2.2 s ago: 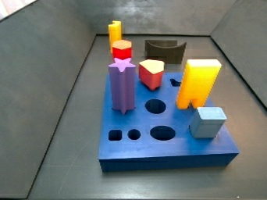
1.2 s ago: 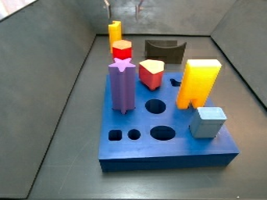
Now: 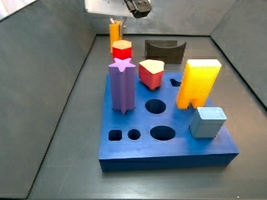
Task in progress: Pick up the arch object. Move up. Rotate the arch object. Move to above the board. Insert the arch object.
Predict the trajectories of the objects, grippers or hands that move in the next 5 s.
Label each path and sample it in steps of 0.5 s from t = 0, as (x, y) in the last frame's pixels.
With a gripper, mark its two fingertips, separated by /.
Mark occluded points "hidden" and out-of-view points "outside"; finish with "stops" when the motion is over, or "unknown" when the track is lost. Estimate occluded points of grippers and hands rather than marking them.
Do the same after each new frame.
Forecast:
yellow arch block: (116, 38) (116, 38) (114, 32) (110, 21) (106, 11) (102, 2) (102, 1) (102, 1) (103, 1) (104, 5) (105, 13)
gripper: (124, 36)/(114, 35) (125, 36)/(115, 35) (125, 30)/(115, 29) (122, 19)/(111, 19) (115, 3)/(103, 2) outside outside outside outside outside (105, 5)/(106, 1)

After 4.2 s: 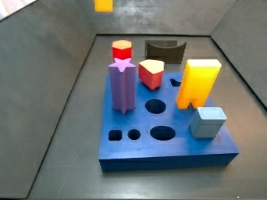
yellow arch block: (103, 1) (104, 8) (105, 16) (106, 29) (108, 41) (108, 44) stops
gripper: outside outside (105, 13)/(107, 9) (107, 30)/(108, 26) (108, 45)/(109, 40) (108, 45)/(111, 34) (106, 26)/(109, 17) (111, 27)/(104, 18) (115, 26)/(100, 19) (119, 25)/(96, 20) (120, 23)/(94, 22)

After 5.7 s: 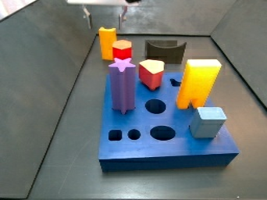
yellow arch block: (108, 44) (107, 43) (104, 36) (99, 21) hidden hidden hidden hidden hidden hidden hidden
gripper: (120, 29)/(94, 29) (120, 43)/(95, 43) (111, 39)/(99, 38) (106, 21)/(94, 20) (102, 0)/outside outside outside outside outside outside outside

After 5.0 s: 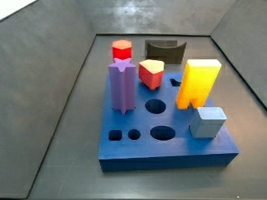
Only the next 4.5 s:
yellow arch block: hidden hidden (162, 2) (171, 5) (184, 12) (185, 29) (186, 46) (186, 61) (183, 66) (181, 71)
gripper: outside outside outside outside (198, 4)/(177, 3) (203, 34)/(184, 35) (199, 48)/(181, 49) (199, 62)/(182, 64) (198, 64)/(182, 65) (190, 73)/(174, 74)

